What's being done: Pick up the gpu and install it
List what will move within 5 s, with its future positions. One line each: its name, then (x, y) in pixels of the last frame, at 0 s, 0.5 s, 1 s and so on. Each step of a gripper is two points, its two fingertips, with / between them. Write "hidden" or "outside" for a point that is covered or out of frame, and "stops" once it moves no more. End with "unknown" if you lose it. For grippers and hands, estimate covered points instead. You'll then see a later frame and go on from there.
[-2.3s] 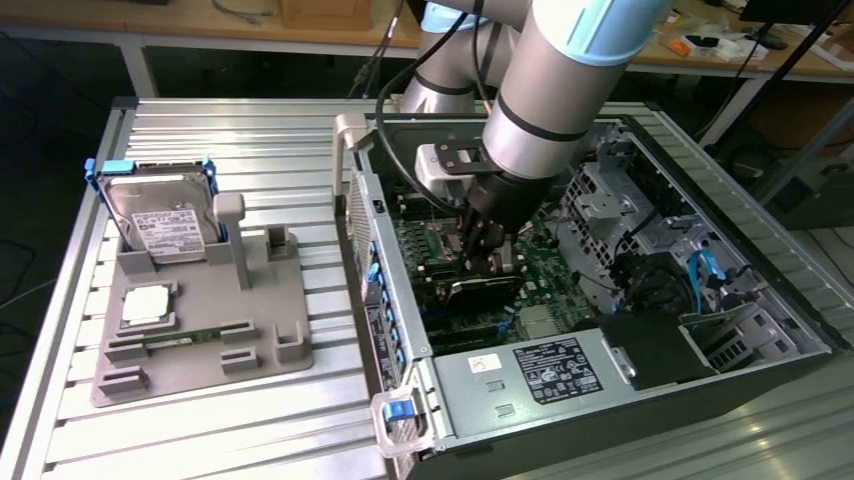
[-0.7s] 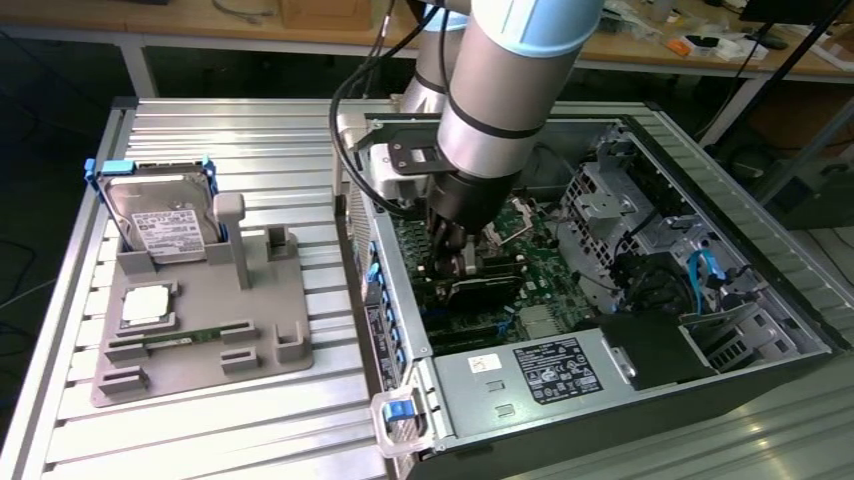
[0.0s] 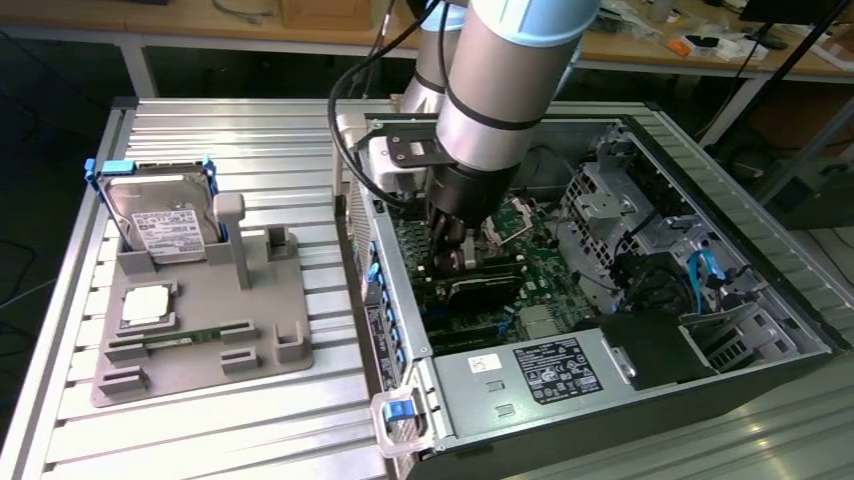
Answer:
gripper: (416, 265)/(416, 265) (403, 266)/(404, 266) (401, 261)/(401, 261) (398, 259)/(399, 260) (395, 263)/(395, 264) (397, 272)/(397, 272) (397, 275)/(397, 276) stops

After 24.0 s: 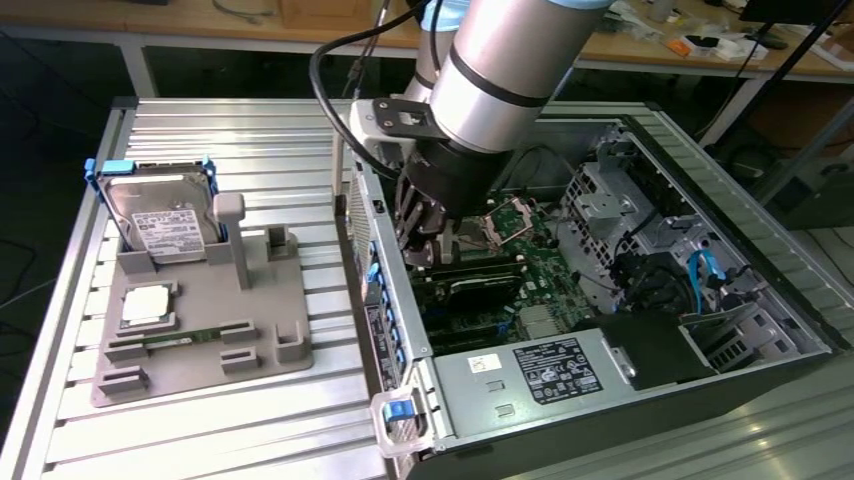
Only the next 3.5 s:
gripper: (379, 262)/(380, 263) (380, 262)/(380, 263) (383, 262)/(383, 262) (389, 261)/(389, 262) (392, 260)/(392, 260) (397, 258)/(397, 258) (403, 257)/(404, 257) (420, 255)/(420, 256)

